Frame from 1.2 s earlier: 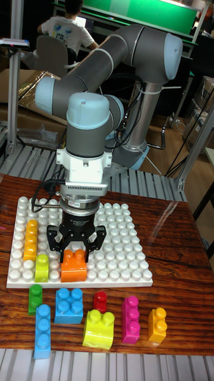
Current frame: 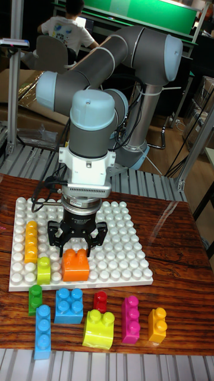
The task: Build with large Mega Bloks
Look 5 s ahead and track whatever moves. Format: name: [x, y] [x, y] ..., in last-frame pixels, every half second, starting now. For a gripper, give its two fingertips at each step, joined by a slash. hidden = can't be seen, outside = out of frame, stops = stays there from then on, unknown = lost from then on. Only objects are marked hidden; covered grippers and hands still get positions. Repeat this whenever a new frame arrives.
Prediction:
orange curved block: [76, 266] [75, 267] [75, 268] [75, 269] [74, 269] [76, 270] stops
black two-finger gripper: [61, 256]/[88, 256] [61, 260]/[88, 259] [61, 263]/[88, 263] [61, 266]/[88, 266] [61, 266]/[88, 267] [58, 267]/[90, 266] [58, 263]/[90, 262] [58, 259]/[90, 258] [56, 257]/[82, 256] [50, 256]/[62, 256] [42, 260]/[45, 261]

